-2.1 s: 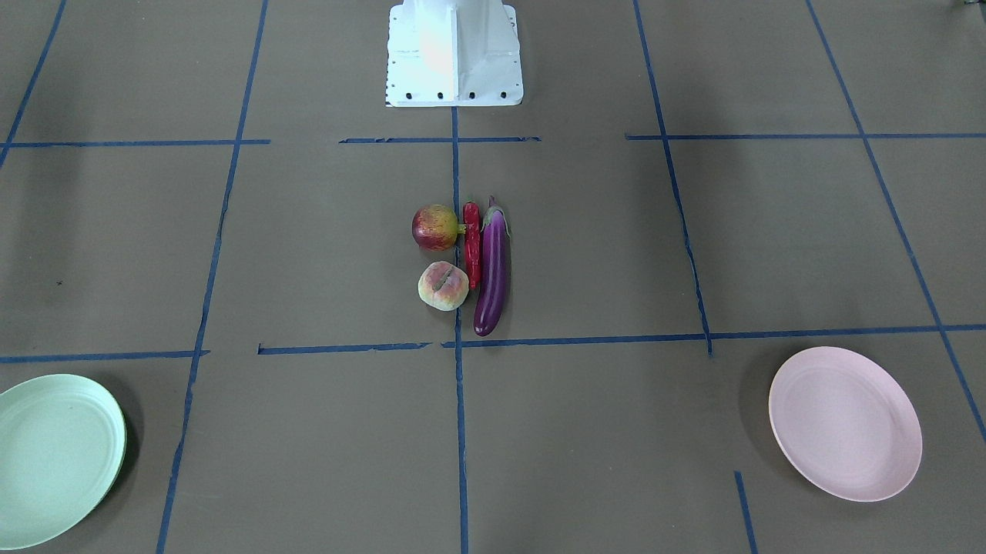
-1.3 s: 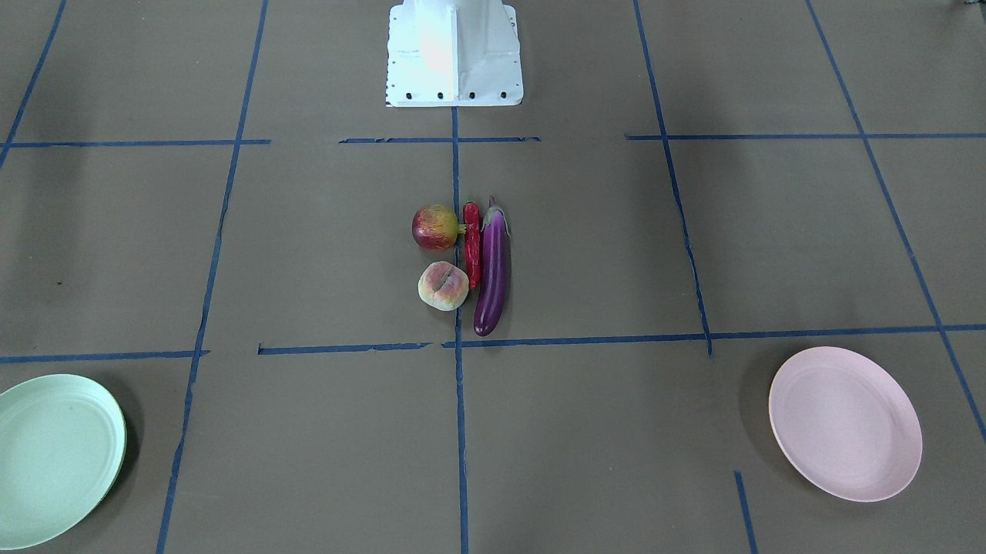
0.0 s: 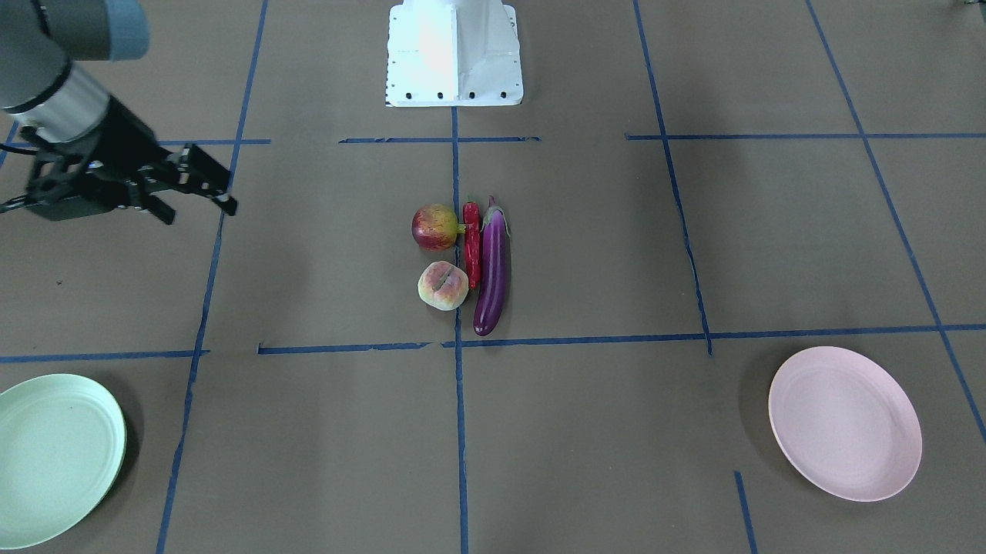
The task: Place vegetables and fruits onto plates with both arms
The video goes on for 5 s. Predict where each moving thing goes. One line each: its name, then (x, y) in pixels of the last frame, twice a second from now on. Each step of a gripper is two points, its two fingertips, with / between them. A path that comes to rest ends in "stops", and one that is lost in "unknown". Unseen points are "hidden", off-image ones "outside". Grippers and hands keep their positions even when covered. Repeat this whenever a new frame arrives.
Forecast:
red-green pomegranate: (436, 228) (436, 228) (436, 228) (436, 228) (436, 228) (400, 226) (351, 224) (220, 285) (52, 390) (0, 435) (0, 440)
robot's left gripper: outside outside outside outside outside outside outside outside/(984, 151) (944, 189)/(895, 169) (770, 224)/(721, 202) (604, 239)/(553, 221)
robot's right gripper: (222, 212)/(164, 221) (392, 207)/(334, 214) (452, 227)/(396, 231) (459, 224)/(406, 227) (458, 224)/(407, 226) (449, 226)/(406, 227) (361, 219)/(312, 218) (191, 312)/(129, 313) (33, 413)/outside (7, 436)/outside (37, 429)/outside

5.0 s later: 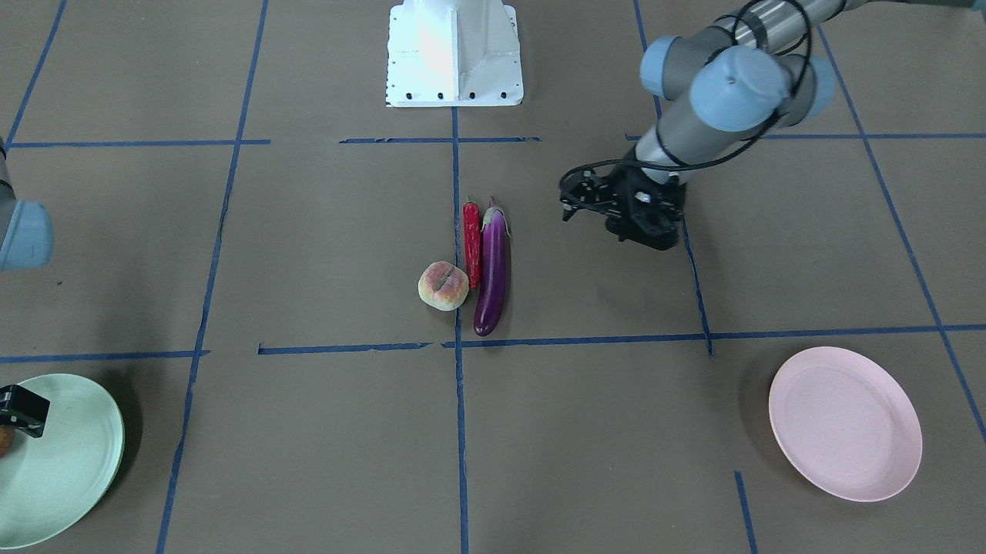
purple eggplant: (493, 269) (493, 269) (494, 271) (503, 283) (562, 315) (711, 369) (854, 420) (860, 421) stops
robot's left gripper: (612, 237)/(561, 219) (542, 261)/(493, 247) (522, 264)/(480, 251) (517, 269)/(491, 262) (563, 306)/(544, 303) (781, 376)/(762, 377) (870, 395)/(844, 400) (894, 397)/(837, 408) (894, 400)/(837, 410) (893, 400)/(836, 410) (868, 398)/(813, 410)
robot's right gripper: (36, 430)/outside (42, 412)/outside (48, 408)/outside (52, 406)/outside (90, 392)/(12, 402) (262, 307)/(199, 310) (367, 244)/(312, 244) (402, 239)/(348, 239) (443, 262)/(391, 257) (463, 285)/(411, 277) (471, 295)/(420, 286)

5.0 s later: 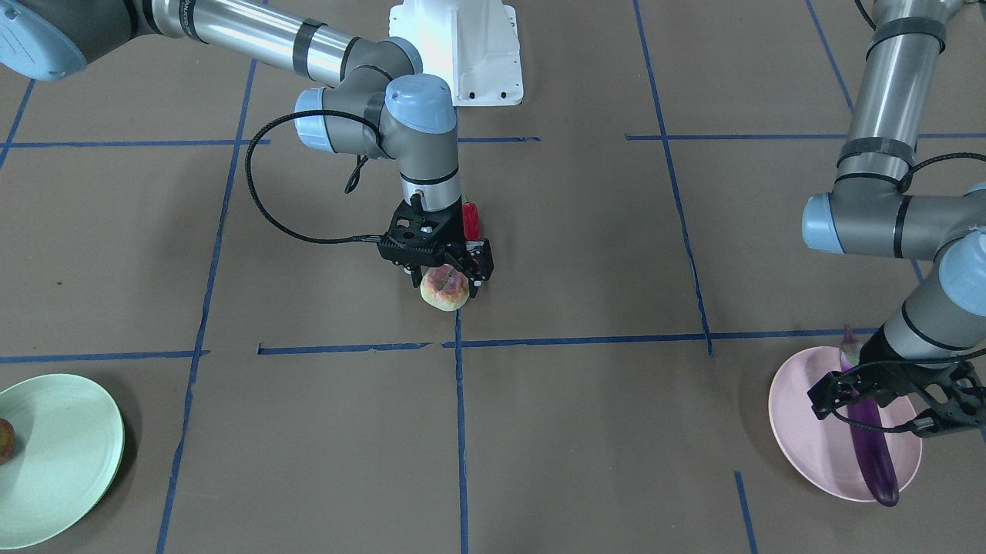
pale pink peach: (444, 286) (403, 299) (332, 325) (189, 384) (49, 441) (50, 432) (52, 430) (55, 442) stops
red chili pepper: (471, 243) (471, 243) (471, 243) (471, 243) (471, 243) (473, 242) (489, 250) (532, 275) (631, 331) (736, 390) (833, 445)
robot's left gripper: (874, 399)/(818, 411) (721, 353)/(671, 363) (556, 271)/(507, 274) (500, 239)/(451, 238) (497, 234)/(451, 230) (488, 233)/(458, 231) (480, 231)/(468, 230) (530, 257)/(517, 258) (715, 361)/(700, 364) (867, 427)/(850, 429) (879, 409)/(828, 412)
robot's right gripper: (472, 295)/(420, 286) (450, 301)/(406, 293) (323, 351)/(269, 348) (152, 429)/(86, 425) (80, 452)/(11, 448) (66, 450)/outside (70, 451)/outside (73, 453)/outside (83, 397)/outside (85, 334)/(4, 340) (99, 317)/(21, 325)

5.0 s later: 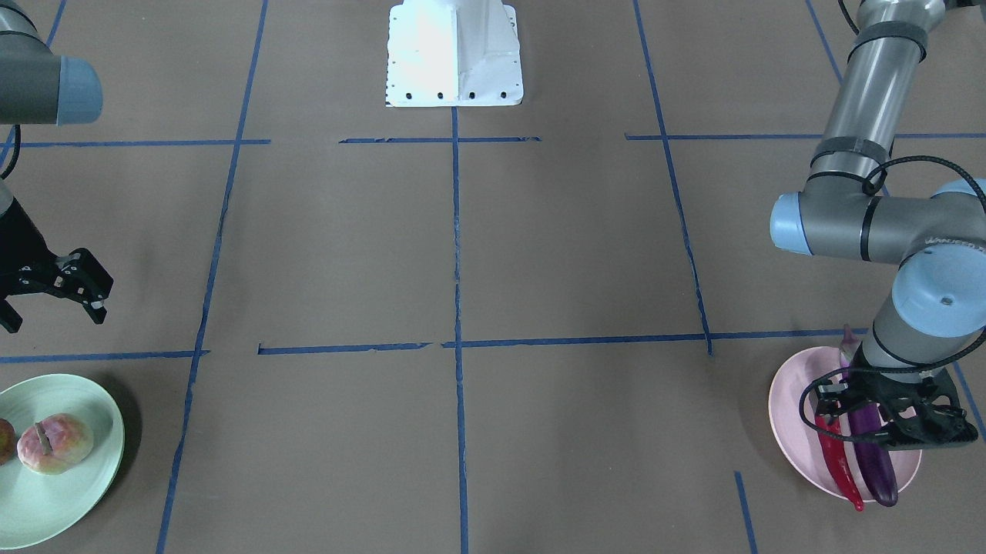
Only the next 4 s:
robot's left gripper: (880, 412)/(832, 416) (894, 346)/(831, 344) outside/(960, 284) outside outside outside outside stops
robot's right gripper: (98, 320)/(19, 328) (103, 271)/(32, 281) outside outside outside outside outside stops

